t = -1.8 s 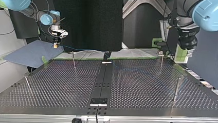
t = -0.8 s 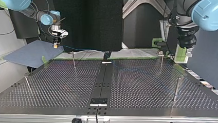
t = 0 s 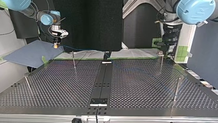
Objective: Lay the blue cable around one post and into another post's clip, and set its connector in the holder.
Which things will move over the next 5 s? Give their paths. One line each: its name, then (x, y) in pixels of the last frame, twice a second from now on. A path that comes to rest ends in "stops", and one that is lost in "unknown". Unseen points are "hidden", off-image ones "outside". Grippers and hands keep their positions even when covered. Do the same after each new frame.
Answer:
robot's left gripper: (169, 47) (150, 43) (136, 34) (127, 36) (114, 41) (105, 36) (99, 30) (100, 33) (102, 37) (98, 39) (92, 44)

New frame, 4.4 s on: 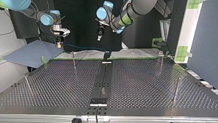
robot's left gripper: (99, 39) (92, 44) (89, 45) (88, 44) (91, 44) (93, 47) (93, 50) stops

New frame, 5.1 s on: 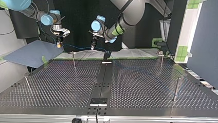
blue cable: (136, 68) (136, 68) (135, 69) (134, 69) (133, 69) stops
robot's left gripper: (92, 49) (90, 49) (89, 49) (86, 48) (83, 48) (82, 47) (81, 48) (82, 48) (82, 50) (82, 49) (83, 51)
robot's right gripper: (60, 45) (59, 46) (57, 47) (55, 47) (52, 49) stops

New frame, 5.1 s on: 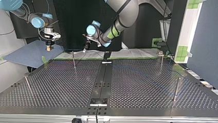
robot's left gripper: (84, 52) (84, 53) (82, 52) (83, 54) (82, 55) (83, 56) (84, 55) (84, 56) (84, 56) (83, 56) (83, 55)

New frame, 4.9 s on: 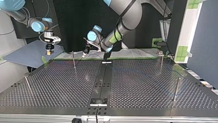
robot's left gripper: (83, 55) (79, 50) (81, 41) (79, 42) (79, 42) (82, 44) (83, 44) (83, 44) (83, 45) (84, 45) (86, 47)

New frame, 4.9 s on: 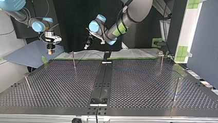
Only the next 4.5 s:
robot's left gripper: (86, 47) (85, 48) (91, 53) (101, 60) (115, 66) (120, 62) (123, 54) (123, 45) (124, 38) (128, 29)

